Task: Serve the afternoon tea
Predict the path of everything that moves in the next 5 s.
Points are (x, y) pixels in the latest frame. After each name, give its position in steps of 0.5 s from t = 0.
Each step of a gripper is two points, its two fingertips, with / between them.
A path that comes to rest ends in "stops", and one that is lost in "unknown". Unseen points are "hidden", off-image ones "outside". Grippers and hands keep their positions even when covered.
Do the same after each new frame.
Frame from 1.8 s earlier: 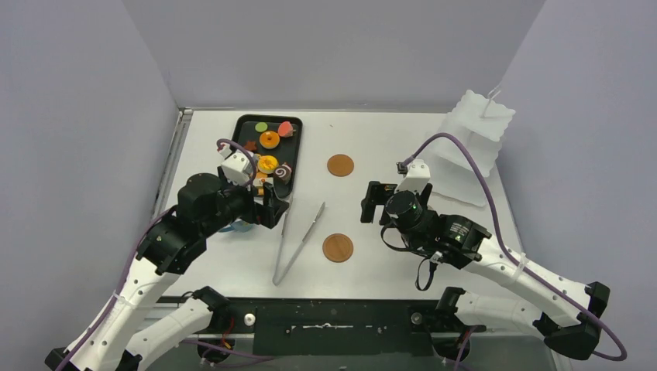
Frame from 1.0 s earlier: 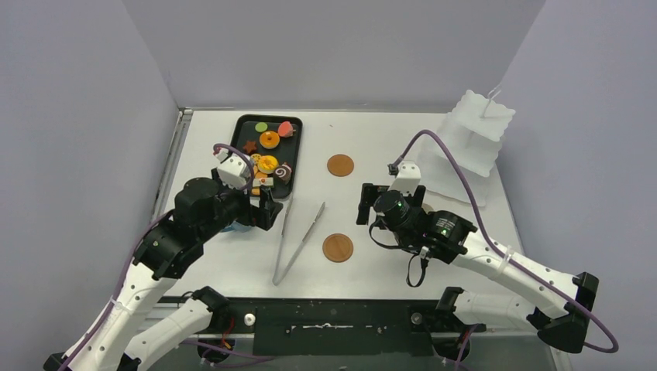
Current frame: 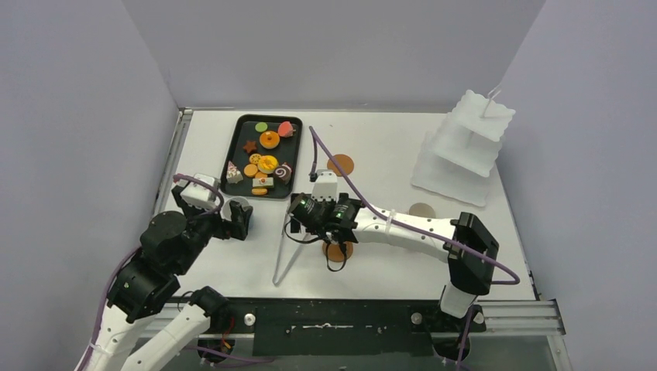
metal serving tongs: (294, 240) (294, 240) (294, 239) (294, 239) (299, 239) (304, 239) (305, 239) (306, 238) (311, 233) (316, 228) (331, 221)
robot's left gripper: (218, 197)/(252, 207) (227, 210)/(258, 218) (208, 211)/(241, 218) (196, 216)/(231, 222) stops
robot's right gripper: (298, 221)/(332, 220) (301, 209)/(334, 209) (285, 224)/(317, 229) (276, 228)/(307, 232) (286, 228)/(317, 230) (291, 234)/(321, 237) (290, 234)/(319, 238) (290, 235)/(318, 238) (298, 234)/(322, 231) (296, 229)/(320, 224) (329, 222)/(352, 217)

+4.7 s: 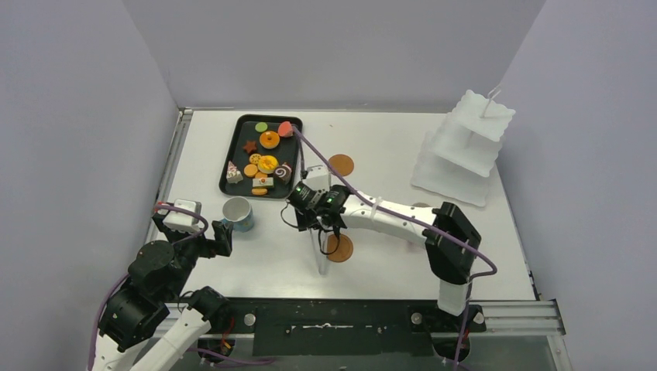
metal serving tongs: (318, 225) (342, 218) (366, 210) (375, 207) (375, 206) (375, 206) (377, 206) (379, 205) (374, 208) (358, 215) (341, 221)
robot's left gripper: (197, 215)/(232, 221) (198, 215)/(232, 222) (198, 215)/(232, 221) (199, 215)/(233, 221) (198, 215)/(233, 221) (198, 215)/(233, 221) (199, 215)/(233, 221) (200, 214)/(234, 220) (200, 214)/(234, 219) (231, 202)/(259, 204) (273, 183)/(295, 180)
robot's right gripper: (308, 222)/(331, 217) (348, 216)/(371, 212) (366, 205)/(388, 202) (361, 208)/(389, 205) (360, 211)/(387, 210) (360, 210)/(382, 210) (361, 210)/(381, 209) (367, 217)/(387, 215) (366, 207)/(387, 203) (340, 226)/(359, 217) (322, 235)/(338, 222)

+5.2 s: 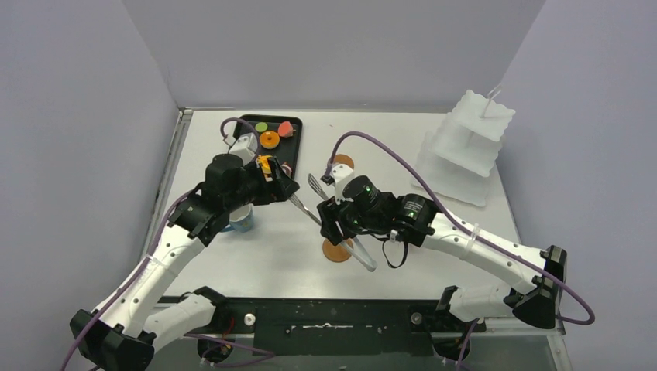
metal serving tongs: (334, 224) (335, 218) (336, 212) (321, 196) (308, 185) (305, 186) (304, 187) (307, 186) (310, 185) (326, 185) (366, 192)
robot's left gripper: (275, 188)/(297, 185) (271, 199)/(294, 197) (247, 197)/(273, 197) (209, 203)/(243, 206) stops
robot's right gripper: (323, 232)/(339, 219) (325, 228)/(343, 216) (324, 218)/(342, 208) (301, 203)/(317, 193) (299, 194)/(313, 184) (298, 193)/(311, 183) (298, 194)/(309, 185) (300, 193)/(310, 185) (303, 187)/(314, 179) (309, 189)/(322, 181) (364, 199)/(380, 195)

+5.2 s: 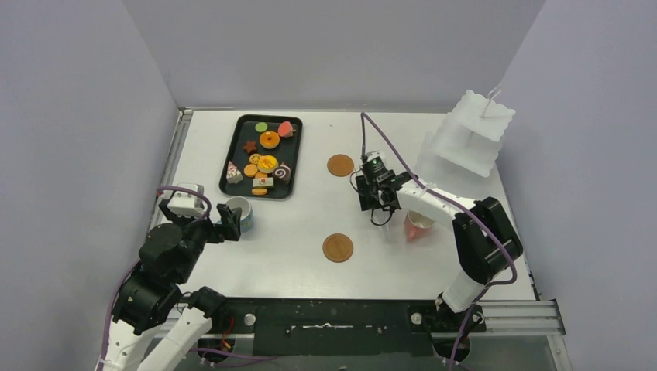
metal serving tongs: (380, 199) (378, 204) (374, 206) (374, 208) (373, 209) (373, 210) (378, 204) (378, 195) (348, 193) (323, 186) (309, 182)
robot's right gripper: (367, 204)/(383, 201) (362, 210)/(386, 205) (364, 213)/(384, 209) (364, 216)/(384, 213) (363, 217)/(384, 214) (363, 220)/(382, 216) (372, 223)/(387, 220) (373, 198)/(389, 195) (336, 197)/(351, 190) (308, 192)/(320, 183) (302, 193)/(313, 184)

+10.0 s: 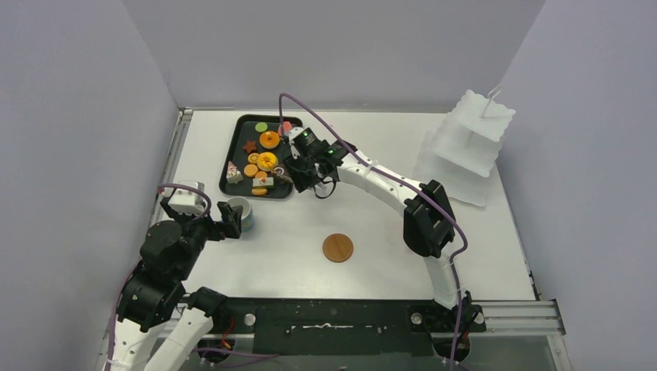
metal serving tongs: (305, 179) (304, 179) (303, 179) (301, 178) (304, 178) (314, 174) (345, 160) (403, 137) (449, 117) (467, 112) (467, 115)
chocolate swirl roll cake: (281, 171) (281, 171) (281, 171) (280, 171) (281, 171) (288, 163) (322, 138) (363, 114) hidden hidden hidden
robot's right gripper: (298, 188)/(311, 179) (298, 189)/(311, 180) (296, 190)/(309, 182) (294, 191)/(308, 182) (295, 189)/(306, 182) (300, 181)/(313, 174) (335, 161)/(350, 155) (393, 139)/(411, 136) (442, 118)/(462, 119) (457, 114)/(476, 117) (455, 122)/(473, 124)

